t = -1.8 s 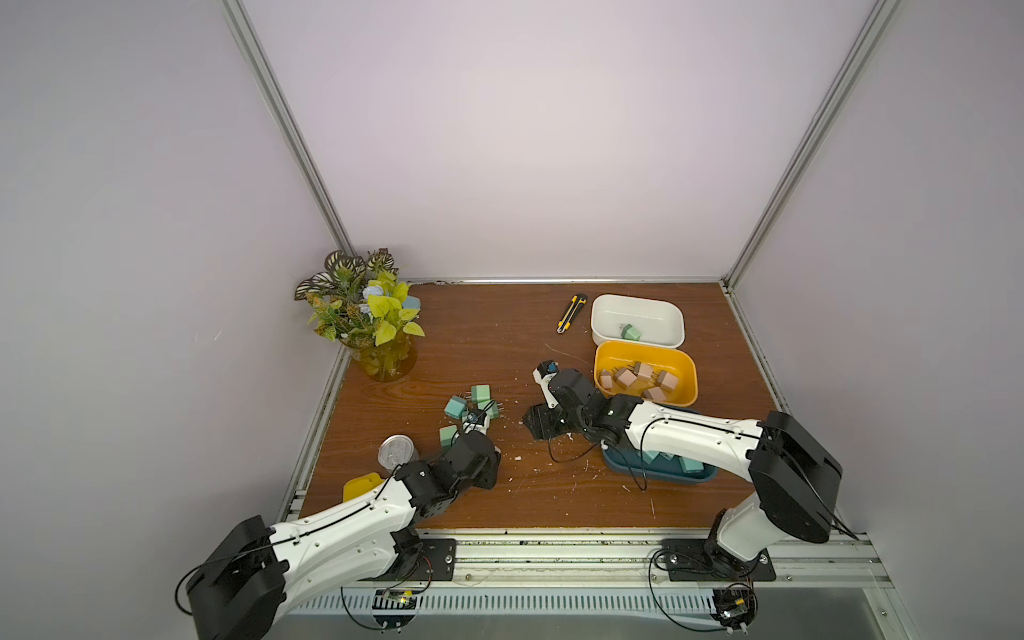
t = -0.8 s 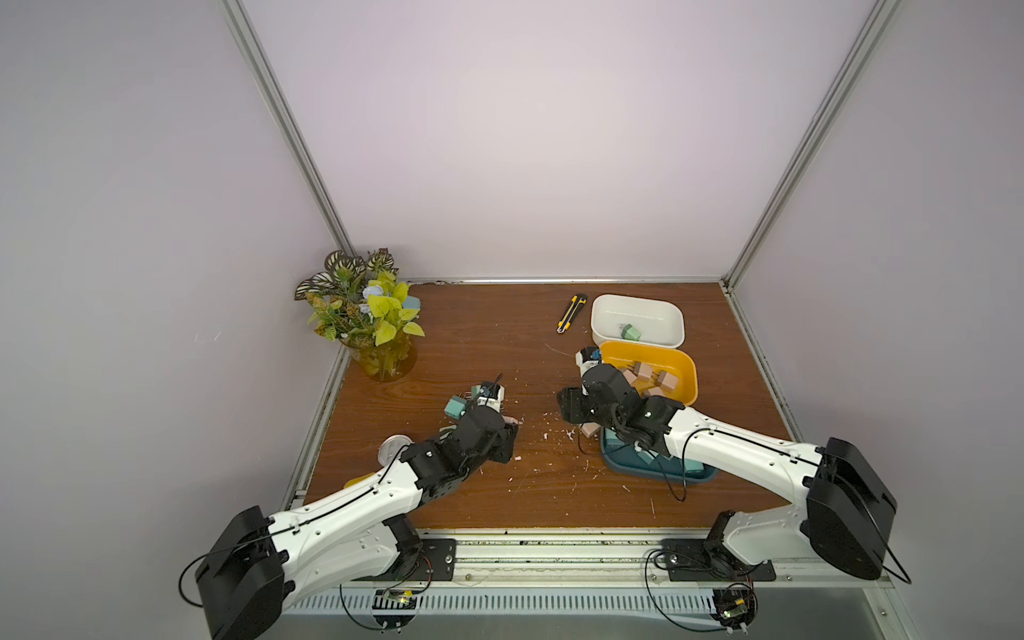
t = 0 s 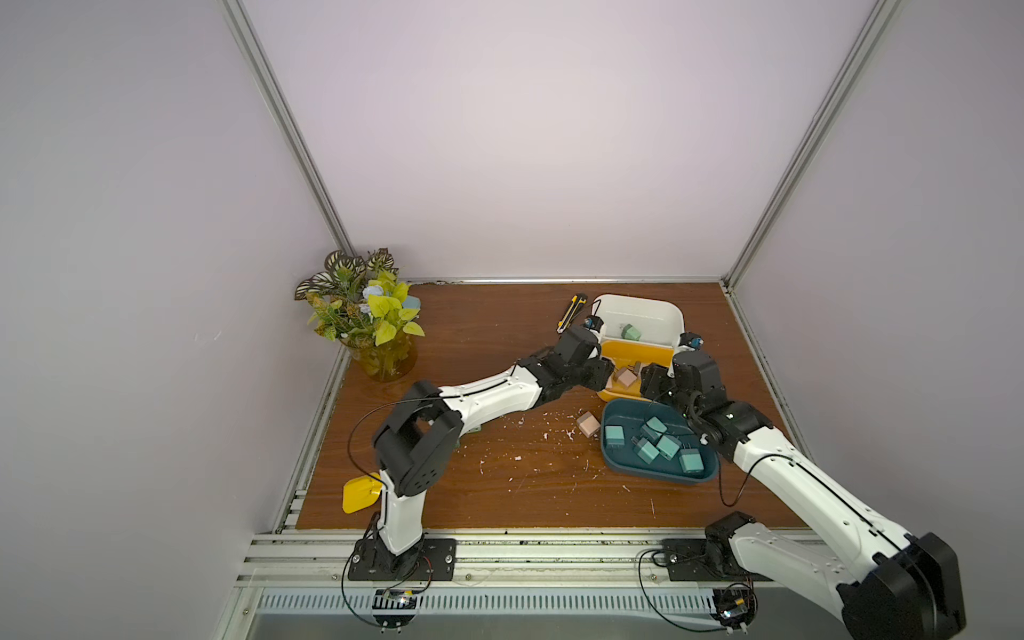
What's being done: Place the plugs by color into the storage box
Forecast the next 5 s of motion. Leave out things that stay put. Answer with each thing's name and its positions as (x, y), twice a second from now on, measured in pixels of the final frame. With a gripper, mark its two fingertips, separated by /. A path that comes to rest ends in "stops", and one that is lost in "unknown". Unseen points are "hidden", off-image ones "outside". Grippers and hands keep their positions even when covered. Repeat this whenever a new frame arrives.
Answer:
robot's left gripper: (595, 362)/(613, 367) (619, 355)/(635, 361) (614, 348)/(636, 356) (612, 341)/(635, 349) (560, 355)/(585, 364) (493, 397)/(520, 404) (491, 407)/(517, 414) (493, 412)/(520, 419) (504, 419)/(529, 429) (509, 418)/(534, 429) (511, 423)/(536, 433)
robot's right gripper: (643, 369)/(661, 375) (657, 374)/(675, 381) (653, 377)/(671, 383) (641, 379)/(657, 385) (598, 389)/(618, 389) (564, 395)/(587, 388) (555, 395)/(578, 385) (554, 391)/(576, 380) (561, 401)/(581, 390) (566, 413)/(586, 401) (570, 420)/(590, 409)

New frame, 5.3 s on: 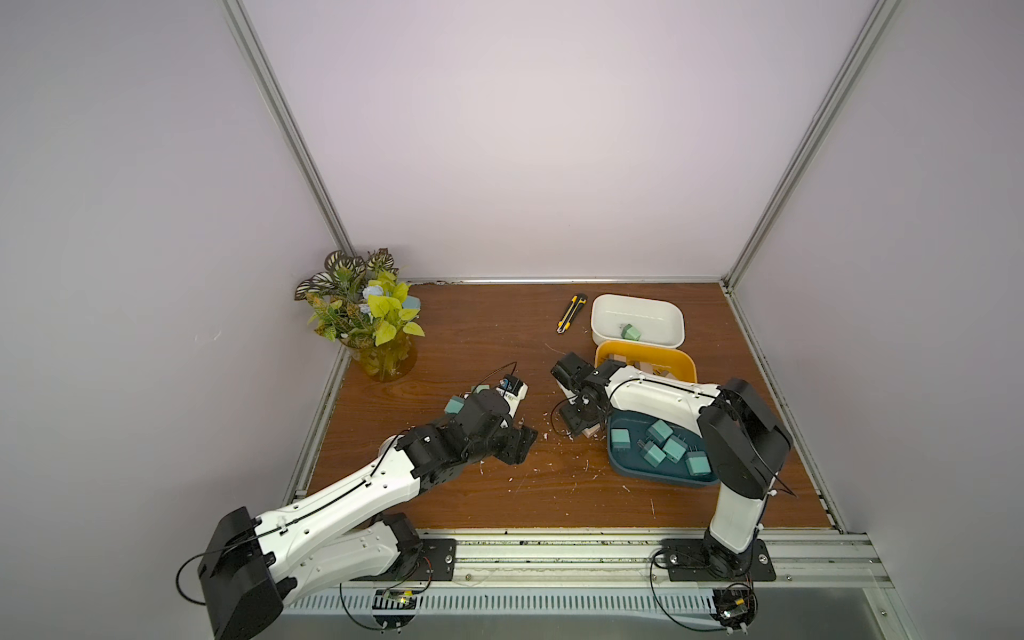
pink plug: (590, 427) (590, 427) hidden hidden hidden hidden (672, 389) (674, 395) (674, 395) (674, 395) hidden
robot's left gripper: (512, 423)/(536, 433) (513, 424)/(537, 435) (512, 425)/(536, 435) (514, 421)/(539, 431) (532, 410)/(555, 420) (552, 413)/(574, 421) (564, 411)/(586, 419) (566, 412)/(587, 420) (563, 408)/(585, 416) (545, 412)/(568, 421) (499, 416)/(526, 421)
robot's right gripper: (572, 423)/(592, 412) (574, 423)/(590, 414) (572, 420)/(586, 412) (568, 398)/(583, 391) (616, 363)/(633, 362) (649, 367)/(666, 368) (654, 369)/(680, 371) (654, 369)/(679, 371) (634, 356)/(657, 359) (601, 367)/(622, 366) (572, 375)/(590, 371)

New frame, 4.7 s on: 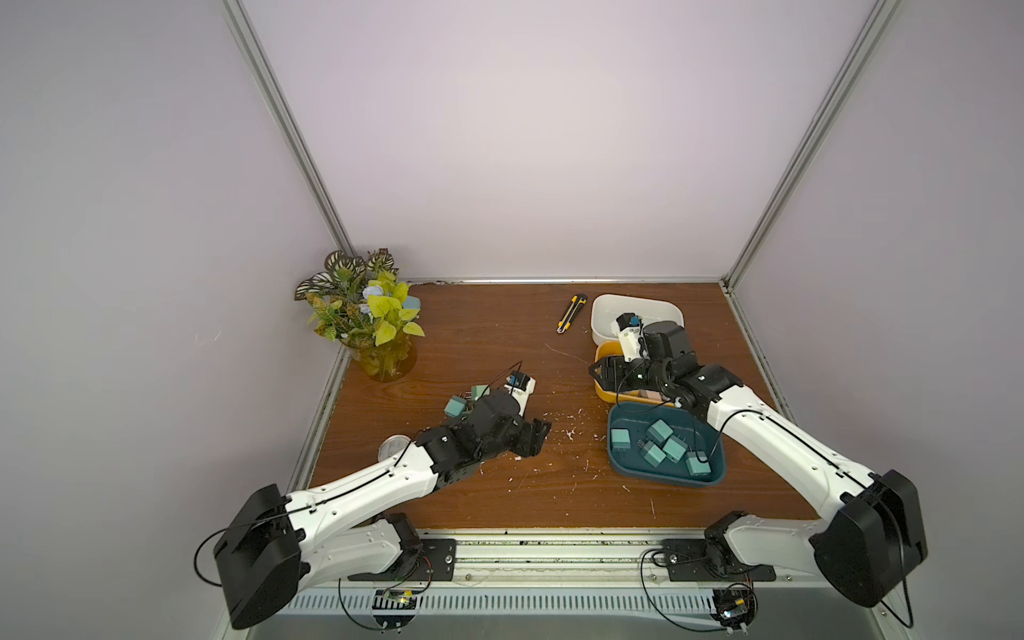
robot's left gripper: (524, 416)/(548, 424) (487, 417)/(515, 421) (470, 412)/(497, 411) (447, 394)/(474, 389) (442, 406)/(469, 398) (441, 408)/(467, 398) (443, 411)/(465, 402) (444, 411)/(464, 403) (446, 410)/(461, 405) (444, 404)/(459, 399) (463, 377)/(479, 374)
robot's right gripper: (589, 368)/(609, 366) (559, 384)/(578, 378) (547, 396)/(565, 389) (525, 386)/(543, 378) (510, 389)/(528, 381) (497, 395)/(513, 386) (493, 404)/(509, 395) (492, 407)/(508, 398) (490, 405)/(506, 396) (491, 402)/(506, 393) (507, 386)/(523, 379)

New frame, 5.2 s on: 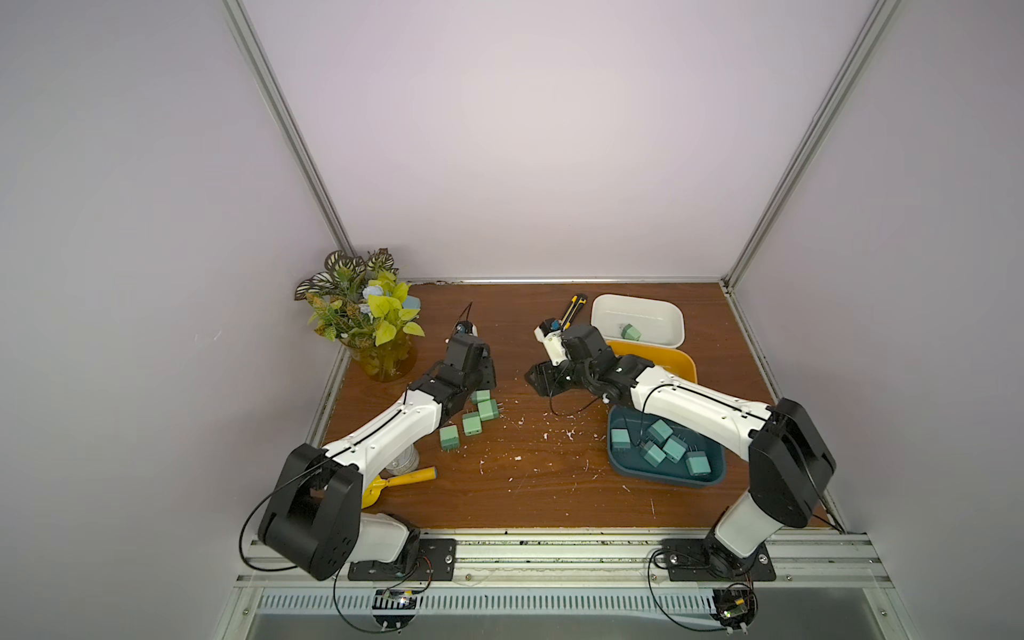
robot's left gripper: (476, 367)/(492, 364) (542, 335)/(558, 336) (601, 314)/(615, 317) (612, 318)/(626, 322) (610, 316)/(625, 319) (609, 313)/(627, 317) (602, 294)/(622, 298) (557, 317)/(579, 322) (475, 378)/(498, 381) (450, 414)/(474, 413) (445, 420)/(468, 418)
robot's right gripper: (528, 374)/(545, 368) (591, 355)/(609, 356) (622, 357)/(641, 361) (633, 360)/(652, 365) (632, 358)/(651, 364) (631, 359)/(649, 364) (621, 360)/(638, 364) (585, 373)/(603, 374) (546, 384)/(565, 382) (496, 390)/(516, 384) (480, 396)/(502, 388)

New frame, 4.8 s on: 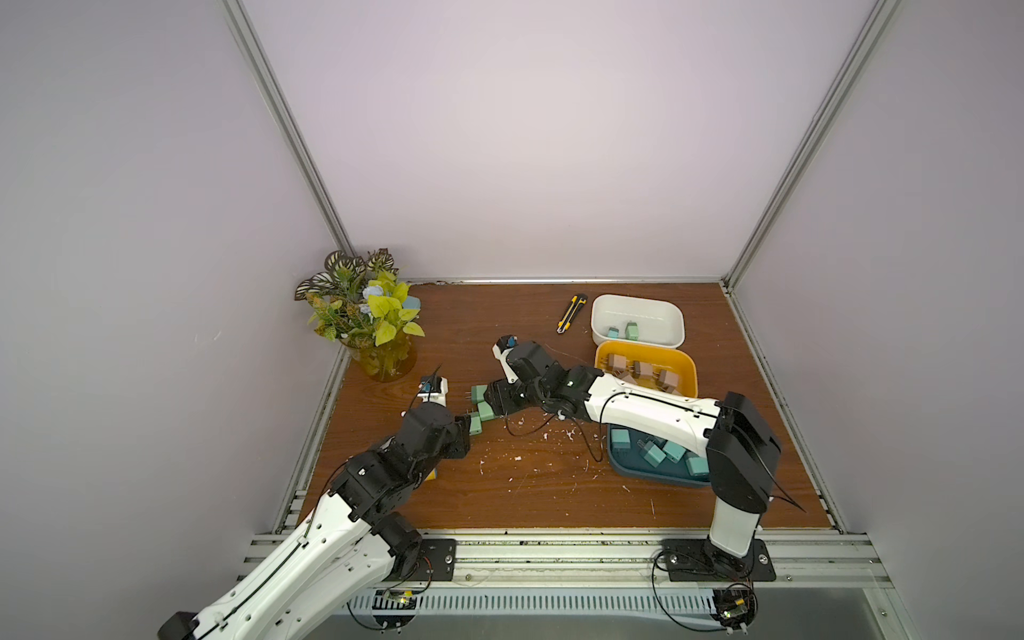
robot's left gripper: (446, 420)/(469, 418) (448, 421)/(471, 419) (450, 419)/(473, 417) (450, 418)/(472, 416) (450, 418)/(472, 416) (450, 418)/(472, 416) (455, 414)/(477, 412) (493, 391)/(513, 392) (539, 372)/(558, 374) (569, 354)/(586, 357) (593, 334)/(611, 338)
robot's right gripper: (485, 393)/(506, 387) (482, 404)/(505, 395) (472, 409)/(495, 399) (479, 407)/(498, 398) (481, 409)/(499, 401) (487, 411)/(503, 403) (497, 394)/(514, 387) (554, 377)/(571, 374) (593, 362)/(611, 362) (607, 355)/(624, 356) (615, 332)/(631, 334)

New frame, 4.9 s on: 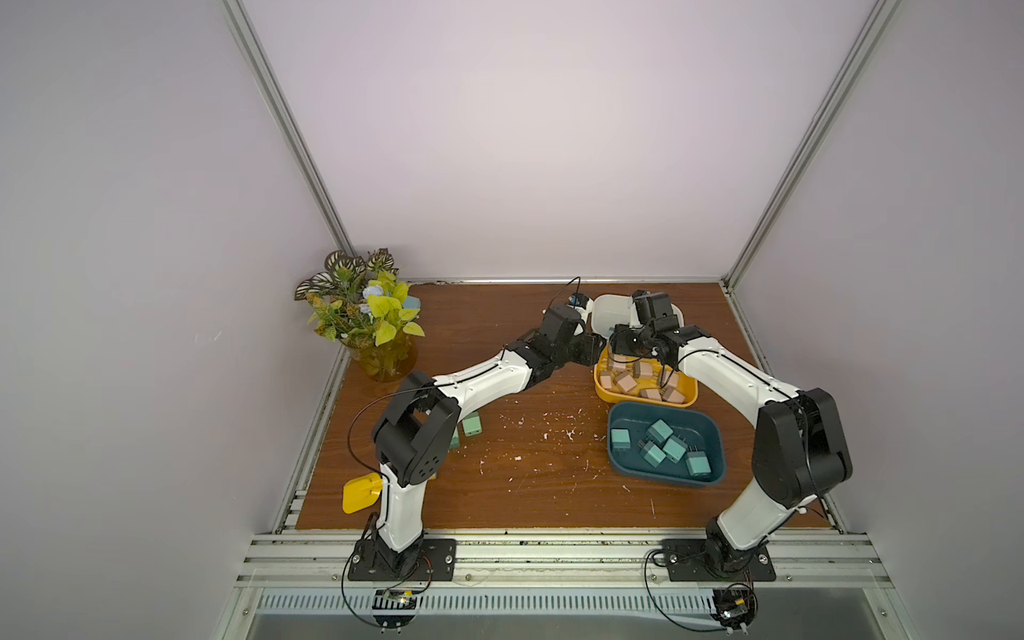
robot's left gripper: (589, 339)/(606, 342) (603, 331)/(619, 334) (607, 320)/(623, 323) (594, 338)/(611, 341) (549, 361)/(569, 365) (493, 386)/(516, 389) (469, 412)/(494, 412) (456, 419)/(480, 415) (464, 420)/(486, 417) (469, 421)/(485, 420) (475, 407)/(491, 406)
robot's right gripper: (613, 337)/(630, 340) (629, 315)/(645, 319) (638, 310)/(661, 315) (628, 317)/(651, 323) (580, 351)/(604, 354) (531, 386)/(555, 385) (516, 398)/(540, 394) (516, 400)/(540, 396) (515, 403)/(540, 399) (517, 405)/(542, 400) (527, 390)/(554, 387)

